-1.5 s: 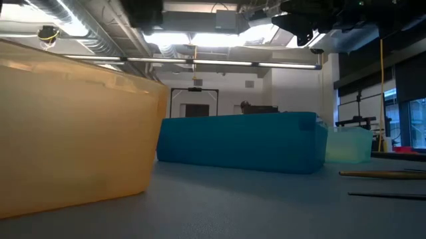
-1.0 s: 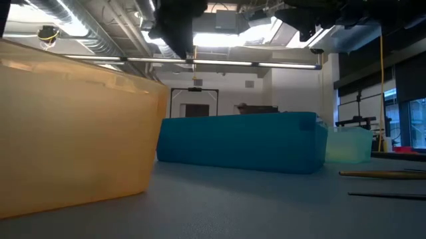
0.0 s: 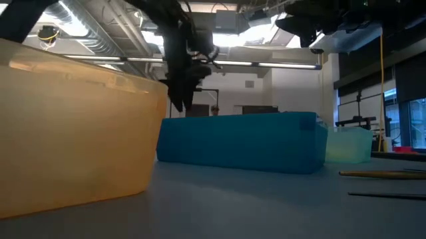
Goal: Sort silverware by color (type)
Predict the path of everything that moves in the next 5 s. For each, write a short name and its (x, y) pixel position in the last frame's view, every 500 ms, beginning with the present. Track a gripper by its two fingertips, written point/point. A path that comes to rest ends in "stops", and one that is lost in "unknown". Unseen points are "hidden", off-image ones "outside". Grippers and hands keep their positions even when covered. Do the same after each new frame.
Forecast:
robot's left gripper: (182, 111)/(188, 110) (179, 137)/(185, 137) (181, 143)/(188, 143) (180, 151)/(186, 152) (180, 151)/(186, 153) (178, 153)/(181, 154) (178, 153)/(180, 154) (188, 139)/(190, 139) (221, 104)/(223, 105) (274, 64)/(276, 64) (293, 60)/(295, 60)
robot's right gripper: (285, 11)/(276, 24) (286, 14)/(277, 27) (286, 15)/(277, 27) (286, 15)/(277, 28) (286, 15)/(277, 28) (286, 15)/(277, 28) (286, 15)/(277, 28) (295, 23)/(286, 35) (318, 36)/(308, 51) (335, 42)/(324, 61) (353, 15)/(337, 40)

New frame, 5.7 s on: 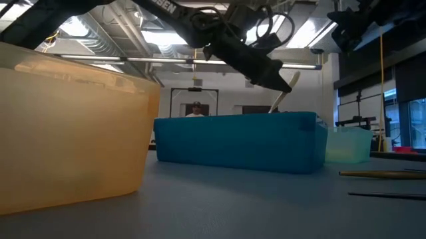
robot's right gripper: outside/(330, 16) outside/(330, 16) outside/(330, 16) outside/(330, 16) outside/(330, 17) outside/(326, 22) outside/(328, 19) (349, 23)/(347, 45) (382, 52)/(388, 69) outside outside

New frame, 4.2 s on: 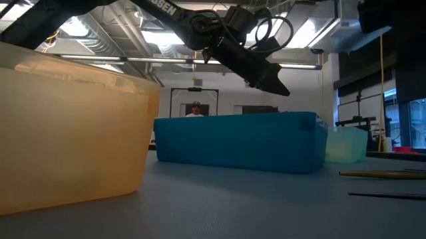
robot's left gripper: (286, 92)/(289, 94) (286, 92)/(289, 93) (286, 92)/(289, 93) (286, 92)/(289, 93) (286, 92)/(289, 93) (286, 92)/(289, 93) (286, 92)/(289, 93) (286, 92)/(289, 93) (286, 91)/(289, 92) (282, 70)/(285, 70) (266, 50)/(268, 49)
robot's right gripper: (395, 51)/(400, 68) outside outside outside outside outside outside outside outside outside outside

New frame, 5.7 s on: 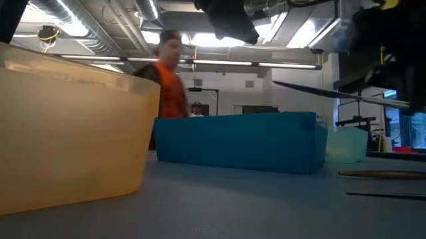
grey knife: (353, 97) (326, 62) (306, 52) (275, 62) (254, 58) (245, 40) (242, 34) (240, 30) (241, 31) (240, 33) (235, 33)
robot's left gripper: (256, 41)/(257, 37) (253, 33)/(254, 25) (242, 15)/(243, 6) (245, 0)/outside (206, 9)/(211, 1) (232, 13)/(239, 5) (232, 18)/(239, 11) (229, 21)/(236, 15) (238, 27)/(246, 21) (241, 28)/(244, 26) (241, 28)/(243, 27)
robot's right gripper: (415, 109)/(414, 110) (349, 76)/(348, 77) (326, 61)/(326, 61) (287, 77)/(287, 78) (250, 57)/(250, 58) (240, 35)/(240, 35) (239, 33)/(239, 34) (237, 26)/(237, 26) stops

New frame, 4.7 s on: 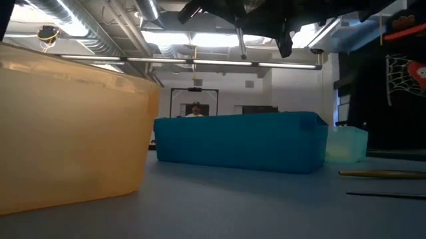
robot's left gripper: (241, 28)/(243, 27) (240, 29)/(242, 28) (217, 7)/(218, 5) outside outside outside outside outside outside outside (9, 22)/(40, 18)
robot's right gripper: (238, 27)/(238, 27) (238, 21)/(238, 28) (241, 30)/(242, 42) stops

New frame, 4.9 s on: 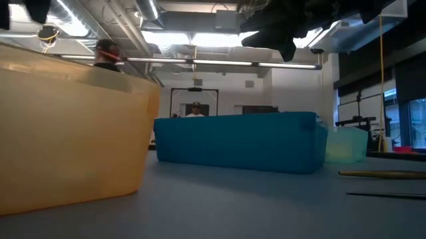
robot's left gripper: outside/(32, 26) (30, 28)/(57, 27) (83, 44)/(96, 44) (117, 70)/(115, 70) (84, 116)/(75, 115) (95, 140)/(86, 138) (95, 152)/(85, 151) (106, 153)/(98, 154) (106, 153)/(100, 154) stops
robot's right gripper: (242, 32)/(243, 44) (242, 32)/(243, 44) (242, 32)/(243, 44) (243, 35)/(244, 47) (245, 40)/(246, 51) stops

